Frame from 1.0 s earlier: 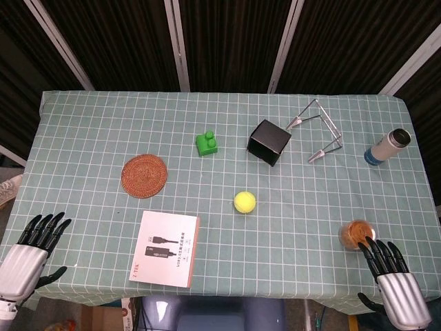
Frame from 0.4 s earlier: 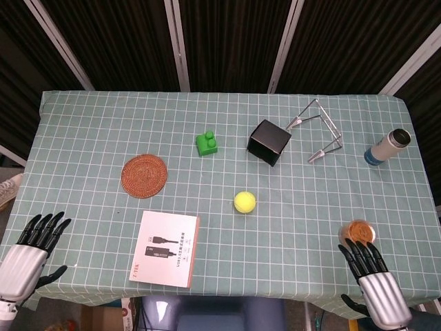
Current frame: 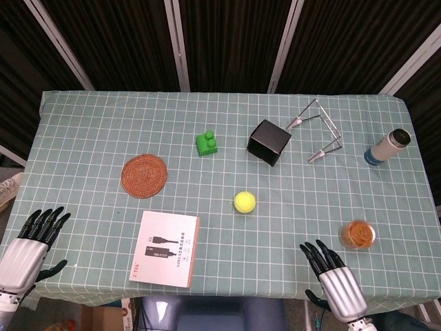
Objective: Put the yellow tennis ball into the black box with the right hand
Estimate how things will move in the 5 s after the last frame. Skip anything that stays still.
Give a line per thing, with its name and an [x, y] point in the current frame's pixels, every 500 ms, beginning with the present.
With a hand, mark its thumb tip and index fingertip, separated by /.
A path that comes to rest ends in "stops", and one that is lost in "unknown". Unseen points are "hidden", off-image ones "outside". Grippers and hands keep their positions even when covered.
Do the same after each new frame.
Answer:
yellow tennis ball: [245, 202] [245, 202] [245, 202] [245, 202] [245, 201] [246, 198] [249, 191] [252, 184] [254, 175] [258, 167] [260, 157]
left robot hand: [66, 261]/[70, 214] [70, 254]/[73, 207] [68, 247]/[68, 199] [61, 243]/[59, 194] [58, 240]/[55, 192] [58, 239]/[54, 190] [58, 238]/[54, 190] [58, 238]/[54, 190] [59, 237]/[54, 189] [59, 234]/[54, 188] [56, 232]/[52, 185]
right robot hand: [306, 290]/[300, 245] [274, 266]/[268, 239] [256, 254]/[248, 241] [240, 241]/[232, 230] [237, 233]/[230, 221] [239, 225]/[231, 208] [244, 219]/[236, 198] [247, 212]/[240, 191] [252, 204]/[244, 183] [249, 197]/[243, 172] [250, 185]/[245, 161]
human hand on the left: outside outside outside outside outside outside outside outside [78, 312]/[83, 302] [110, 305]/[118, 297] [78, 321]/[85, 312]
human hand on the right: outside [119, 310]/[130, 308] [96, 325]/[105, 321] outside outside outside outside outside outside outside outside

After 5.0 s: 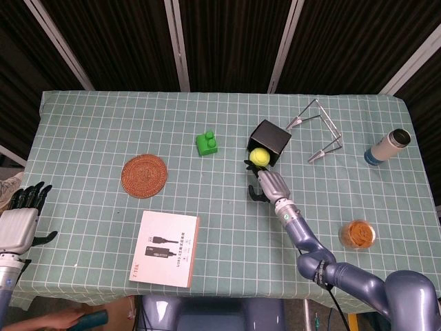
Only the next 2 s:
yellow tennis ball: [260, 157] [258, 148] [262, 145] stops
left robot hand: [56, 232]/[52, 185] [59, 231]/[54, 185] [58, 232]/[53, 185] [58, 232]/[54, 185] [62, 237]/[59, 190]
right robot hand: [250, 185]/[245, 161] [258, 179]/[253, 155] [251, 178]/[247, 153] [252, 176]/[247, 151] [248, 191]/[240, 164]
human hand on the left: [78, 321]/[85, 312] outside [101, 302]/[109, 295] [89, 304]/[95, 297] [42, 323]/[48, 317]
human hand on the right: outside outside outside [114, 299]/[130, 297] [96, 305]/[115, 302]

